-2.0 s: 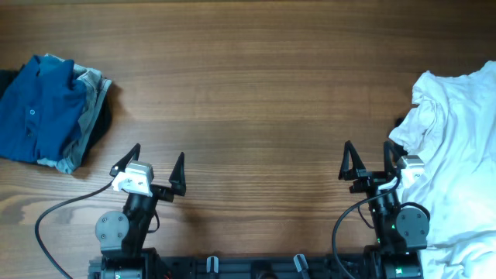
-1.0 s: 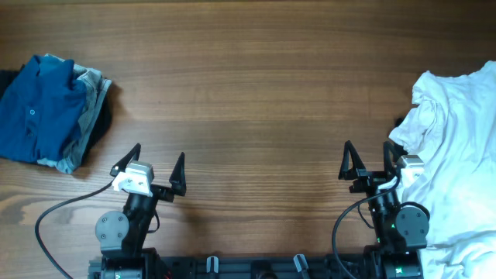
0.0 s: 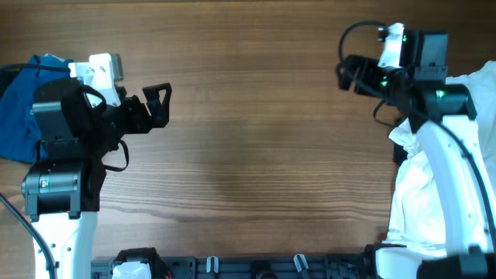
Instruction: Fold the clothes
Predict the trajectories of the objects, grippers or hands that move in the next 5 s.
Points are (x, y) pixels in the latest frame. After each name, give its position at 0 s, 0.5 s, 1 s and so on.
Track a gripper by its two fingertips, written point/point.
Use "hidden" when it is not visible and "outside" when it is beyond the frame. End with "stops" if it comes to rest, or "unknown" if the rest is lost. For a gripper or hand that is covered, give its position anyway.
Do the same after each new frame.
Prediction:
white t-shirt: (456, 172) (456, 172) (451, 169) (442, 166) (439, 165) (439, 164) (439, 164) (440, 164) (446, 157) (438, 119) (337, 118)
black garment: (456, 170) (456, 170) hidden hidden hidden hidden hidden hidden (448, 163) stops
robot's left gripper: (125, 89)/(167, 87) (136, 95)/(176, 94) (136, 95)/(176, 94) (137, 98)/(176, 96) (137, 98)/(176, 96) (137, 98)/(176, 96) (137, 98)/(176, 96) (137, 98)/(176, 96) (137, 98)/(176, 96) (138, 98)/(177, 96) (102, 85)/(149, 86)
robot's right gripper: (340, 68)/(377, 78) (427, 103)/(444, 125) (468, 79)/(468, 80) (421, 102)/(435, 118) (410, 82)/(424, 93) (338, 101)/(357, 104) (374, 108)/(375, 109) (410, 59)/(426, 69) (379, 107)/(379, 107) (460, 33)/(460, 33) (196, 72)/(222, 58)

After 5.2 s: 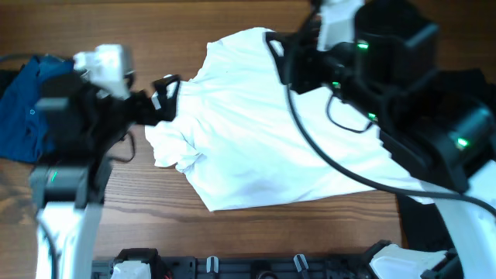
white t-shirt: (275, 132) (250, 123) (225, 115) (206, 106) (210, 95) (212, 89) (219, 88) (232, 89) (243, 91) stops
robot's left gripper: (126, 77)/(170, 80) (194, 69)/(216, 73) (100, 70)/(100, 70) (83, 55)/(106, 44) (118, 74)/(143, 64) (122, 88)/(148, 78) (145, 115)/(172, 110) (161, 129)/(186, 126) (183, 123)/(209, 124) stops
robot's right gripper: (267, 37)/(301, 29) (305, 58)/(345, 58) (327, 57)/(363, 66) (336, 98)/(360, 102) (320, 91)/(320, 91) (319, 52)/(349, 63) (261, 108)/(270, 114) (227, 82)/(248, 85) (275, 114)/(299, 128) (283, 44)/(283, 44) (257, 70)/(280, 74)

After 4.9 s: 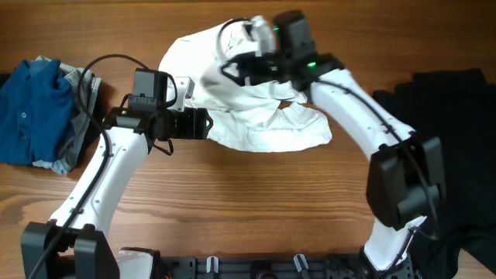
white t-shirt: (241, 91) (241, 91) (241, 91) (241, 91) (258, 95) (298, 102) (300, 100) (310, 90) (310, 90) (306, 88) (289, 82)
robot's left gripper: (183, 120)/(210, 121) (183, 120)/(210, 121) (183, 120)/(210, 122) (183, 120)/(210, 122) (183, 120)/(210, 122) (206, 134)/(233, 139) (206, 138)/(233, 142) (207, 135)/(234, 140) (211, 112)/(226, 113) (184, 100)/(206, 91) (166, 63)/(166, 63)
robot's right gripper: (223, 69)/(241, 66) (283, 88)/(289, 92) (209, 61)/(227, 64) (259, 86)/(272, 89) (340, 46)/(340, 47) (313, 59)/(335, 63) (294, 63)/(297, 64) (439, 40)/(454, 61) (358, 34)/(378, 45) (341, 47)/(361, 56) (343, 47)/(365, 56)

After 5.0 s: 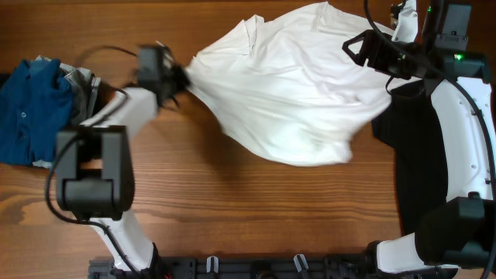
white t-shirt: (299, 85) (197, 56) (195, 53) (195, 53) (194, 54) (192, 71) (243, 106) (253, 114) (260, 122) (244, 131) (240, 133)
robot's left gripper: (184, 78)/(184, 78) (144, 82)/(161, 72) (171, 122)/(171, 122) (147, 121)/(171, 104) (164, 125)/(164, 125) (146, 157)/(146, 157) (108, 178)/(108, 178) (141, 151)/(163, 140) (132, 195)/(132, 194) (101, 212)/(122, 192) (106, 196)/(127, 176)
robot's right gripper: (343, 47)/(365, 56) (344, 48)/(367, 58) (347, 50)/(372, 61) (328, 68)/(352, 77) (328, 65)/(353, 75) (295, 87)/(305, 89) (389, 124)/(409, 133) (344, 64)/(367, 73) (343, 63)/(366, 72) (287, 75)/(307, 76) (294, 60)/(314, 62)

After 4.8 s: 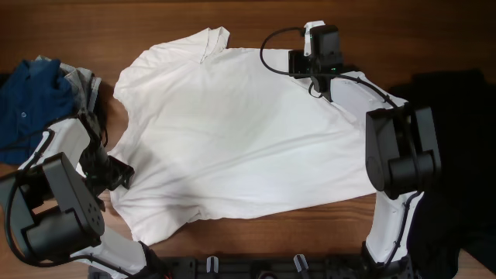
white t-shirt: (236, 135) (246, 130) (252, 126) (253, 126) (253, 126) (239, 129) (229, 131) (229, 130) (229, 129) (224, 127) (219, 124)
robot's left gripper: (103, 208)/(124, 188) (94, 179)/(120, 155) (100, 161)/(126, 139) (142, 122)/(153, 117) (142, 111)/(155, 107) (105, 134)/(105, 134) (103, 136)/(103, 135) (129, 125)/(140, 118) (155, 118)/(172, 113) (158, 92)/(167, 90) (191, 82)/(194, 82)
robot's right gripper: (291, 56)/(313, 55) (306, 61)/(306, 61) (361, 47)/(387, 60) (392, 100)/(393, 101) (426, 59)/(435, 65) (360, 90)/(373, 96) (359, 145)/(359, 145) (358, 60)/(361, 63) (338, 52)/(339, 52) (352, 70)/(361, 76) (325, 84)/(335, 88)

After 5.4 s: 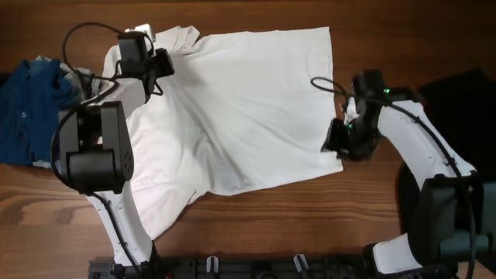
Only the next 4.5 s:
robot's left gripper: (158, 57)/(165, 55) (133, 56)/(144, 53) (131, 64)/(144, 61) (134, 82)/(148, 79) (139, 100)/(154, 96) (139, 102)/(155, 98) (140, 109)/(156, 105) stops
robot's right gripper: (323, 149)/(336, 155) (329, 163)/(331, 164) (308, 114)/(321, 122) (316, 140)/(317, 140) (311, 142)/(317, 147) (315, 144)/(315, 144) (335, 144)/(342, 149) (306, 142)/(311, 145) (312, 142)/(312, 142) (314, 144)/(321, 148)

